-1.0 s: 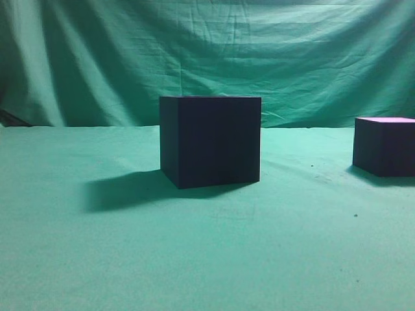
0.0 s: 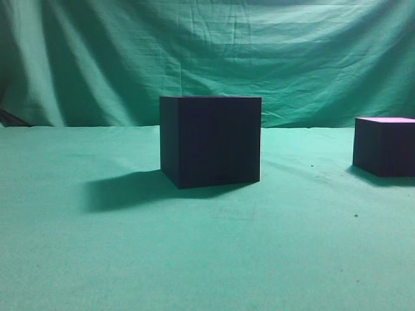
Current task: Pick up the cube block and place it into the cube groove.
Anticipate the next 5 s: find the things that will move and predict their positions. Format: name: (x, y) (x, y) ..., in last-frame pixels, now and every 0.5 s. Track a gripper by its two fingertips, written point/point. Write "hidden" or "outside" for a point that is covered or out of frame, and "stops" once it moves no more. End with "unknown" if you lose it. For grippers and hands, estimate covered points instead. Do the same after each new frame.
small purple cube: (390, 146) (390, 146) (390, 146) (390, 146) (390, 146) (390, 146) (378, 128) (316, 67) (230, 48) (213, 67) (222, 92)
large dark groove box: (210, 141) (210, 141) (210, 141) (210, 141) (210, 141) (210, 141) (210, 141) (210, 141) (210, 141) (211, 141) (219, 141)
robot gripper: outside outside outside outside outside (357, 115)/(414, 113) (353, 113)/(404, 111) (293, 54)/(345, 50) (206, 29)/(261, 33) (187, 47)/(244, 52) (194, 73)/(251, 72)

